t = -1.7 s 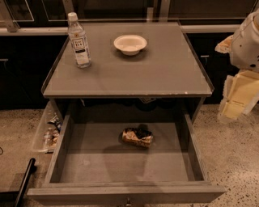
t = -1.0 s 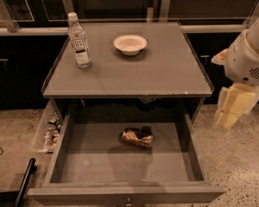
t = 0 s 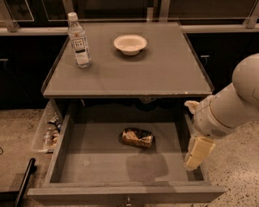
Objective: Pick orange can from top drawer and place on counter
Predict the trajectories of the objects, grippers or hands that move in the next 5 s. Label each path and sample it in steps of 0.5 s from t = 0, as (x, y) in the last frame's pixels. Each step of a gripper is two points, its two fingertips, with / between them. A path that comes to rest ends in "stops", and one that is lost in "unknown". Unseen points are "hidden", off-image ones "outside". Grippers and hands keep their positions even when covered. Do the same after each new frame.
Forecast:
robot gripper: (185, 103)/(188, 169) (182, 106)/(184, 171) (178, 109)/(179, 173) (172, 112)/(169, 174) (163, 113)/(159, 172) (152, 114)/(147, 170) (144, 116)/(139, 168) (138, 117)/(132, 166) (137, 115)/(132, 163) (138, 114)/(133, 162) (139, 115)/(134, 162)

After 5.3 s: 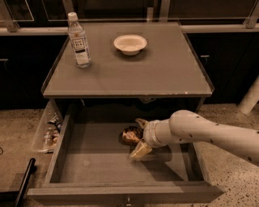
orange soda can: (137, 137) (137, 138) (137, 138) (138, 137) (140, 135) (145, 128) (155, 117) (163, 108) (169, 100) (180, 82) (196, 53)
robot gripper: (136, 120)/(132, 157) (133, 126)/(130, 149) (133, 128)/(130, 147) (133, 127)/(130, 147) (135, 124)/(132, 145) (139, 117)/(138, 139) (148, 105)/(147, 129) (155, 96)/(154, 122) (161, 87)/(159, 114) (171, 68)/(170, 96) (187, 38)/(187, 69)

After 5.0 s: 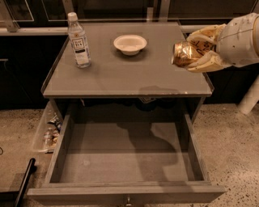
orange soda can: (196, 53) (195, 51) (190, 47) (184, 47) (179, 52) (174, 58) (170, 62) (168, 64) (167, 64) stops
robot gripper: (187, 38)/(187, 69) (187, 36)/(186, 66) (183, 33)/(181, 61) (179, 34)/(176, 58) (174, 40)/(171, 61) (170, 46)/(167, 65) (166, 50)/(163, 68) (163, 52)/(161, 69) (162, 53)/(160, 70) (162, 53)/(160, 71) (166, 48)/(163, 77)

